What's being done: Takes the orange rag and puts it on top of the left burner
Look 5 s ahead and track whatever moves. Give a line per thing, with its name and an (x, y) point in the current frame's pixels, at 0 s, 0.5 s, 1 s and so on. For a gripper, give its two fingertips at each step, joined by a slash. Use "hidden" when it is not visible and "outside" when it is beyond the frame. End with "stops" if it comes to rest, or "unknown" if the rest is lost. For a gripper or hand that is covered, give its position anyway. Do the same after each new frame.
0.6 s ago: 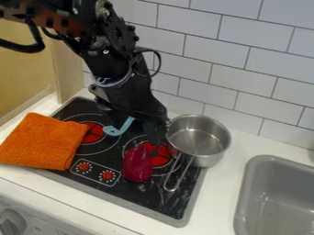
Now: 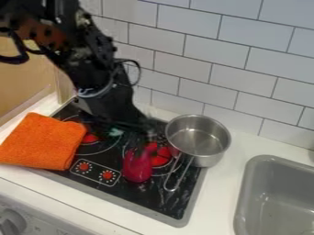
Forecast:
orange rag: (42, 142) (42, 142) (42, 142) (42, 142) (42, 142) (42, 142) (52, 139) (63, 135) (78, 126) (97, 117) (104, 111)
light blue dish brush: (126, 122) (126, 122) (126, 122) (126, 122) (126, 122) (126, 122) (126, 122) (126, 122) (130, 123) (140, 119) (144, 117)
black robot gripper: (100, 137)/(138, 154) (73, 130)/(108, 145) (46, 123)/(79, 136) (23, 119)/(54, 130) (14, 127)/(45, 139) (6, 134)/(37, 147) (16, 136)/(46, 148) (32, 135)/(61, 147) (50, 126)/(78, 137) (70, 115)/(98, 126) (79, 109)/(105, 119)

